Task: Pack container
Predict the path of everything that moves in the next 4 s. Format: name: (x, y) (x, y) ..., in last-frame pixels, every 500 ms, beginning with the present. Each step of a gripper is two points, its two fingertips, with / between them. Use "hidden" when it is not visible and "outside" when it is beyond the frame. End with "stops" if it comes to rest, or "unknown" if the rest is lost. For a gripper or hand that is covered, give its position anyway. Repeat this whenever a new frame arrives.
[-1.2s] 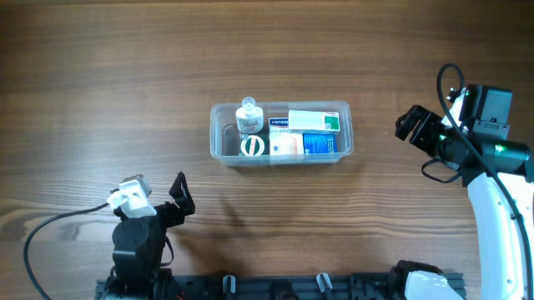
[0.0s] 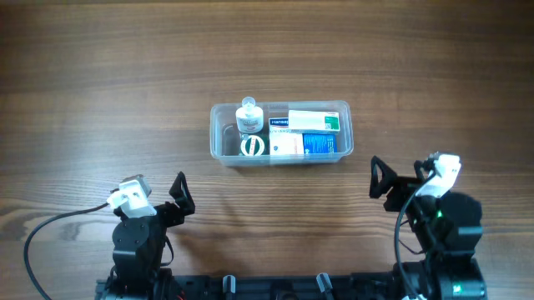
robot's right gripper: (375, 159)/(415, 163) (369, 173)/(408, 173) stops

